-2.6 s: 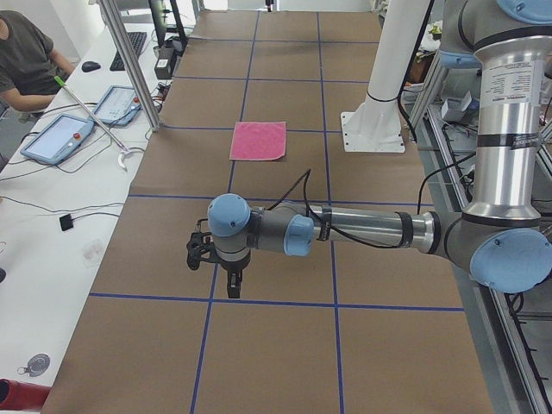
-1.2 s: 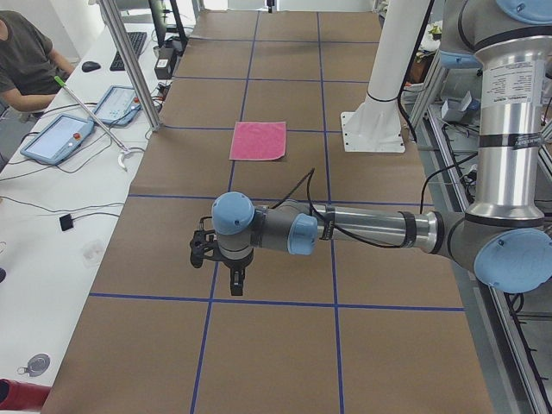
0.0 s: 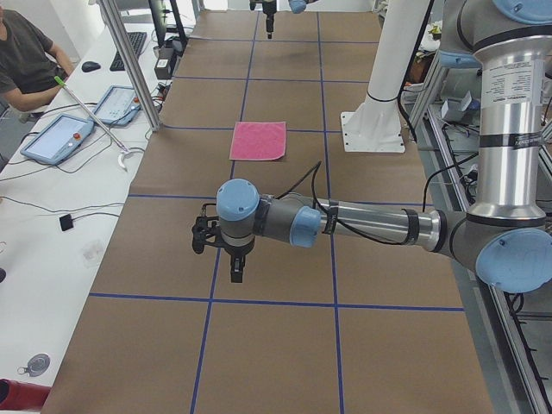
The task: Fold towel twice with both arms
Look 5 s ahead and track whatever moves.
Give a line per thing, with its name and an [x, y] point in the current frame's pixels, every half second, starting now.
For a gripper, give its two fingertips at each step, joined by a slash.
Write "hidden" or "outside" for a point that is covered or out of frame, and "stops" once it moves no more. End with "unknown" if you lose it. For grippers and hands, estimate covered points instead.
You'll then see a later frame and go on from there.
robot's left gripper: [238, 276]/[240, 246] [239, 262]/[242, 234] [238, 230]/[240, 205] [238, 214]/[240, 191] [238, 205]/[239, 182] stops
robot's right gripper: [271, 40]/[273, 34] [269, 61]/[273, 56] [272, 88]/[278, 81] [277, 103]/[285, 98] [277, 113]/[286, 109] [278, 122]/[288, 117] [280, 124]/[288, 119] [281, 125]/[288, 120] [283, 125]/[288, 122] [286, 124]/[286, 124] [283, 122]/[283, 122]

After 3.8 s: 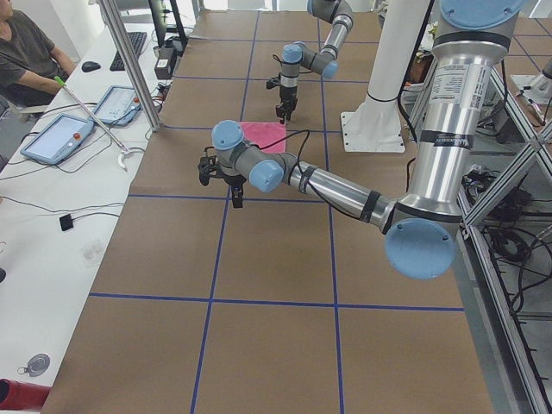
pink and grey towel: [259, 141] [258, 140] [258, 140] [260, 138] [264, 135] [269, 132] stops
robot's left gripper: [239, 205]/[240, 182] [240, 206]/[240, 183] [239, 205]/[240, 183] [239, 193]/[238, 171] [244, 168]/[240, 148] [260, 147]/[253, 130] [278, 142]/[271, 127] [290, 144]/[285, 131] [298, 147]/[293, 135] [300, 149]/[295, 139] [301, 149]/[297, 141]
robot's right gripper: [282, 125]/[289, 121] [284, 125]/[287, 123] [285, 123]/[285, 123] [281, 117]/[281, 117] [284, 111]/[284, 111] [293, 109]/[293, 109] stops

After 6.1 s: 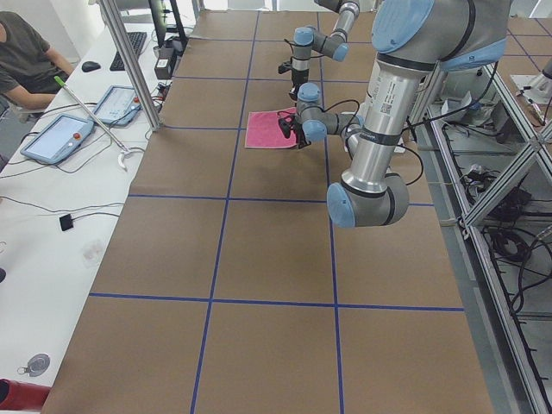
robot's left gripper: [300, 148]/[297, 143] [298, 147]/[297, 144] [297, 144]/[297, 144] [297, 139]/[297, 139] [298, 139]/[298, 139] [299, 139]/[299, 139] [298, 137]/[298, 137] [282, 132]/[282, 132] [271, 132]/[271, 132] [264, 136]/[264, 136] [258, 137]/[258, 137]
robot's right gripper: [298, 109]/[298, 109] [297, 108]/[297, 108] [297, 108]/[297, 108] [298, 107]/[298, 107] [299, 106]/[299, 106] [301, 106]/[301, 106] [300, 105]/[300, 105] [286, 100]/[286, 100] [276, 101]/[276, 101] [267, 103]/[267, 103] [260, 104]/[260, 104]

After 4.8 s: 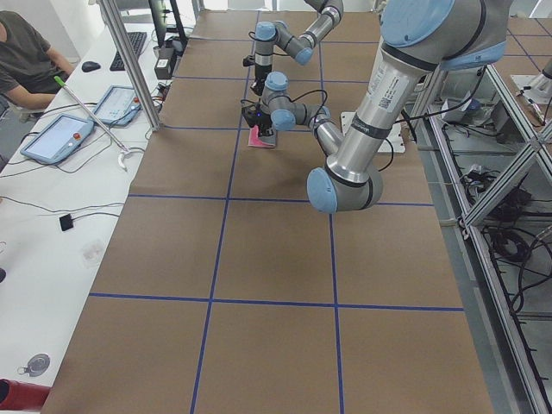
robot's left gripper: [260, 136]/[260, 136] [257, 138]/[257, 138] [256, 140]/[256, 140] [254, 141]/[254, 141] [254, 142]/[253, 140] [256, 145]/[248, 131] [256, 141]/[247, 125] [255, 137]/[246, 121] stops
robot's right gripper: [262, 104]/[262, 104] [260, 105]/[260, 105] [259, 106]/[259, 106] [259, 106]/[259, 106] [257, 106]/[259, 106] [252, 106]/[262, 102] [256, 100]/[270, 96] [264, 107]/[276, 104] [265, 111]/[275, 109] stops

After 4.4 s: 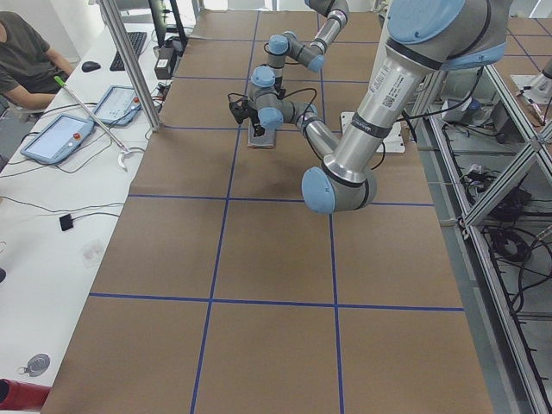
pink and grey towel: [262, 129] [263, 129] [263, 129] [265, 129] [273, 129] [280, 130] [287, 130] stops
robot's left gripper: [255, 136]/[246, 119] [255, 136]/[246, 120] [255, 136]/[246, 120] [254, 135]/[245, 119] [252, 132]/[242, 115] [249, 131]/[240, 114] [250, 133]/[240, 116] [256, 137]/[247, 121] [272, 141]/[264, 126] [279, 144]/[272, 132] [279, 146]/[274, 136]
robot's right gripper: [265, 112]/[275, 110] [268, 113]/[274, 111] [271, 112]/[272, 112] [274, 109]/[274, 109] [284, 110]/[285, 110] [305, 117]/[305, 117] [311, 118]/[313, 117] [293, 106]/[306, 104] [274, 94]/[289, 93] stops

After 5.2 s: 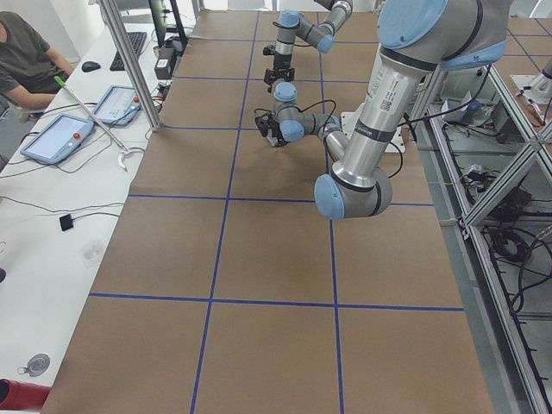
pink and grey towel: [287, 130] [287, 130] [287, 130] [286, 130] [286, 129] [283, 129] [279, 129] [275, 130] [271, 130] stops
robot's left gripper: [279, 146]/[274, 137] [278, 147]/[274, 139] [277, 147]/[274, 140] [276, 145]/[274, 142] [271, 141]/[271, 141] [259, 133]/[259, 133] [246, 128]/[246, 127] [246, 126]/[243, 118] [262, 135]/[255, 122] [281, 141]/[275, 131] [290, 140]/[286, 133]

